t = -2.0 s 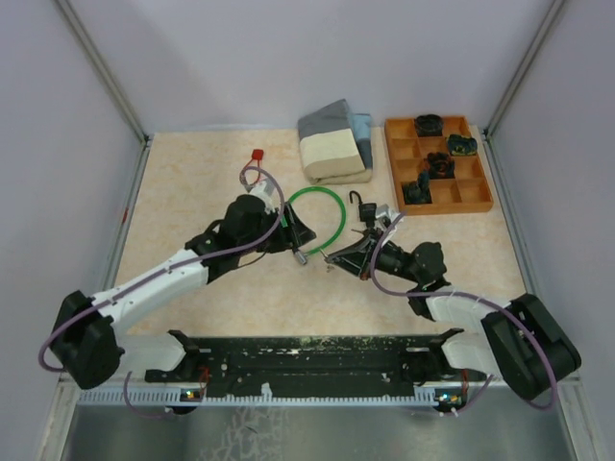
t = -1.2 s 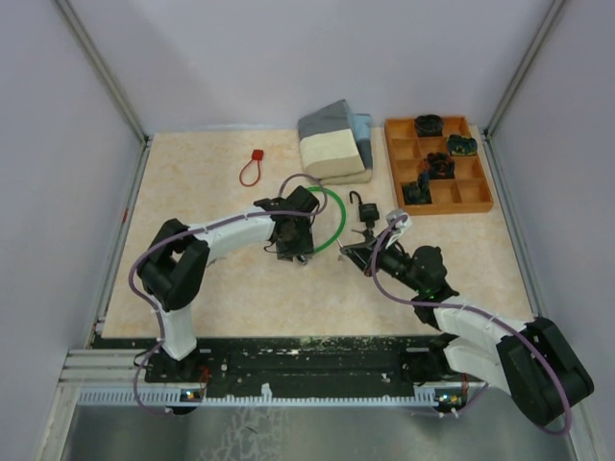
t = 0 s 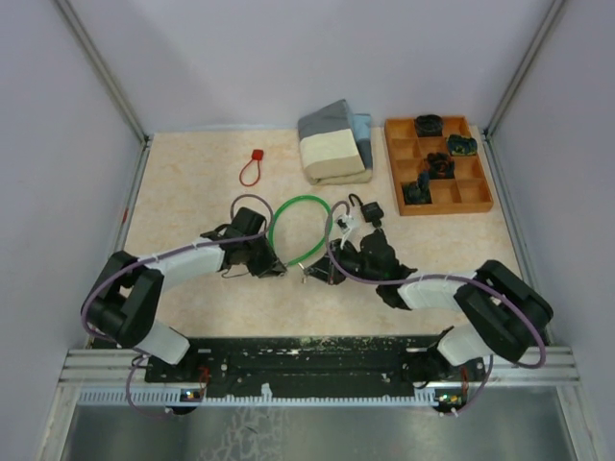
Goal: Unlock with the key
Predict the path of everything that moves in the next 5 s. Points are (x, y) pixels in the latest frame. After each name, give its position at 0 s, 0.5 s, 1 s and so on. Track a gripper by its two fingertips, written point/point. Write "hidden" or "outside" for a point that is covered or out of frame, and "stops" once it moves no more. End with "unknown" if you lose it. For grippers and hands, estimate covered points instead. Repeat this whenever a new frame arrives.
robot's left gripper: (281, 272)/(284, 269) (294, 269)/(297, 266) stops

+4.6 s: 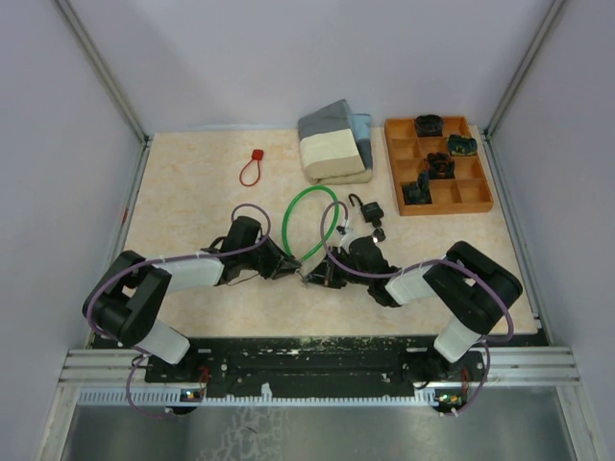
green cable lock: (308, 225) (308, 225) (308, 225) (306, 225) (304, 224) (301, 222) (296, 221) stops
silver keys on a ring: (304, 278) (304, 278) (304, 278) (304, 278) (306, 276) (306, 273) (311, 266) stops
robot's left gripper: (297, 268)/(300, 265) (298, 268)/(300, 265) (297, 270)/(300, 266) (300, 272)/(302, 268) (302, 271)/(304, 267) (302, 268)/(304, 264) (307, 274)/(314, 261) (289, 278)/(297, 259) (295, 271)/(300, 255) (304, 258)/(304, 253) (307, 258)/(307, 253)
robot's right gripper: (305, 278)/(306, 278) (304, 276)/(305, 276) (303, 278)/(304, 278) (305, 278)/(305, 278) (308, 272)/(308, 272) (305, 269)/(306, 269) (309, 263)/(310, 263) stops

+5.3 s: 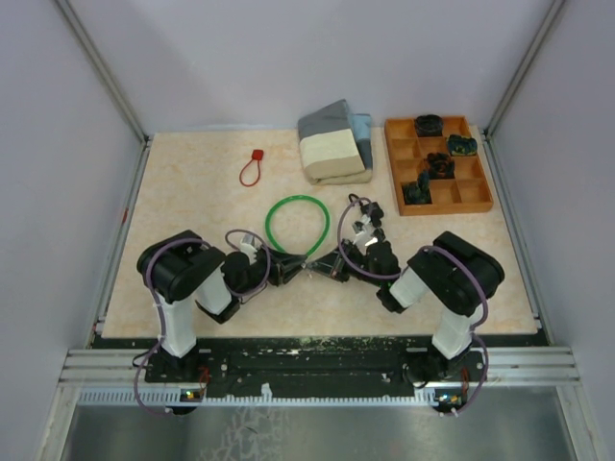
green cable lock: (297, 229) (308, 232) (311, 225) (308, 232) (304, 230) (300, 226) (293, 217) (285, 208) (285, 207) (290, 209) (298, 209)
silver keys on a ring: (308, 268) (312, 278) (312, 274) (310, 277) (305, 274) (299, 269) (295, 265) (292, 261) (291, 262) stops
robot's left gripper: (307, 262)/(307, 258) (310, 271)/(310, 267) (310, 264)/(311, 260) (307, 266)/(308, 262) (305, 264)/(307, 259) (301, 260)/(302, 257) (294, 252)/(295, 249) (289, 244)/(289, 242) (286, 248)/(287, 246) (287, 249)/(289, 247) (293, 249)/(294, 247)
robot's right gripper: (308, 264)/(308, 265) (313, 254)/(321, 246) (315, 275)/(319, 260) (313, 283)/(313, 273) (307, 278)/(308, 270) (300, 270)/(300, 268) (293, 263)/(294, 261) (292, 257)/(295, 253) (304, 260)/(309, 246) (299, 255)/(301, 238) (296, 245)/(296, 241)

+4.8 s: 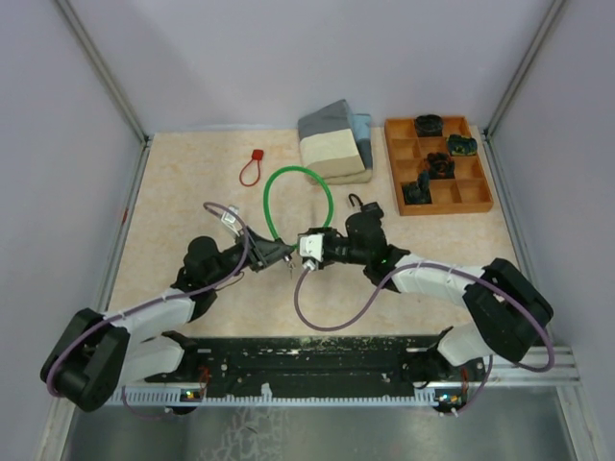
green cable lock: (297, 208) (299, 212) (301, 215) (307, 217) (319, 218) stops
red cable padlock: (252, 168) (252, 168) (252, 168) (252, 168) (252, 168) (252, 168) (252, 168) (252, 168) (252, 168) (255, 170) (273, 204)
robot's left gripper: (291, 248)/(293, 247) (287, 242)/(289, 241) (274, 238)/(277, 236) (279, 243)/(283, 241) (295, 247)/(299, 244) (270, 240)/(291, 230) (237, 189)/(261, 178) (248, 169)/(261, 168) (253, 165)/(261, 165) (258, 174)/(258, 174) (304, 209)/(304, 209)
robot's right gripper: (297, 252)/(297, 236) (298, 242)/(298, 239) (316, 235)/(316, 231) (333, 248)/(335, 236) (334, 233)/(357, 211) (341, 238)/(368, 223) (345, 236)/(372, 224) (345, 236)/(372, 225) (345, 236)/(373, 225) (345, 236)/(373, 225) (355, 234)/(384, 226)

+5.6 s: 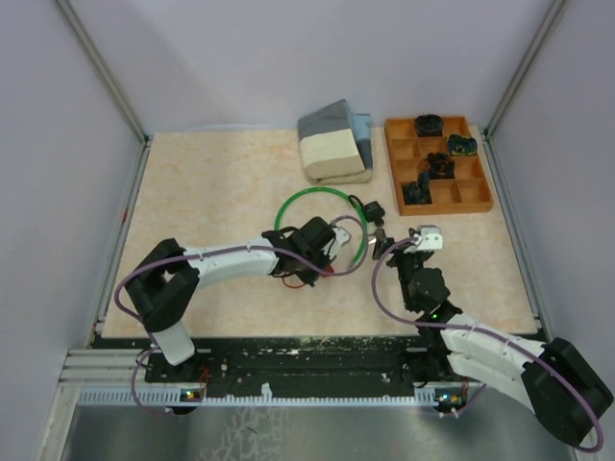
green cable lock: (322, 220) (322, 220) (323, 218) (325, 208) (323, 205) (319, 206) stops
red cable padlock: (307, 276) (308, 283) (297, 274) (298, 258) (298, 257) (298, 258) (296, 261) (291, 266) (287, 270) stops
robot's left gripper: (315, 277)/(315, 277) (299, 280)/(316, 292) (279, 266)/(305, 275) (290, 242)/(314, 249) (293, 246)/(317, 254) (311, 249)/(335, 259) (310, 262)/(334, 272) (292, 270)/(317, 280) (242, 252)/(271, 249) (209, 259)/(231, 250) (208, 255)/(223, 249)

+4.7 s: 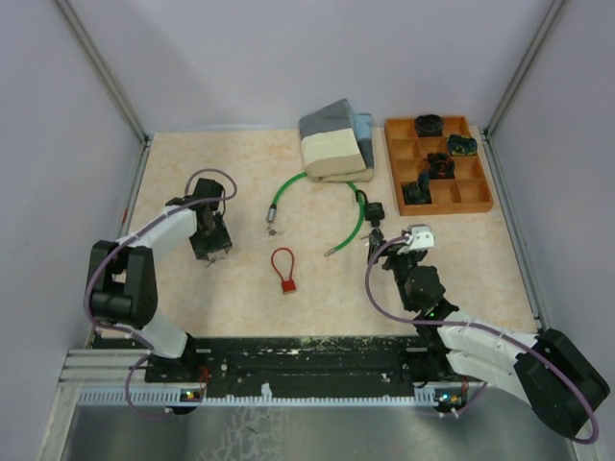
small dark metal keys: (215, 260) (216, 259) (230, 272) (244, 284) (244, 284) (246, 285) (248, 286) (250, 287) (256, 290) (262, 289) (263, 289)
robot's left gripper: (209, 258)/(225, 252) (212, 258)/(224, 254) (234, 278)/(249, 273) (238, 275)/(254, 272) (240, 282)/(252, 280) (249, 281)/(251, 281) (250, 283)/(257, 282) (249, 286)/(259, 285) (256, 286)/(258, 286) (269, 277)/(269, 277) (268, 273)/(282, 271)
robot's right gripper: (372, 233)/(402, 230) (371, 233)/(402, 230) (371, 233)/(402, 230) (371, 234)/(402, 231) (371, 234)/(402, 231) (371, 234)/(402, 231) (372, 234)/(402, 230) (371, 234)/(401, 231) (370, 233)/(401, 230) (363, 236)/(392, 229) (344, 247)/(370, 235)

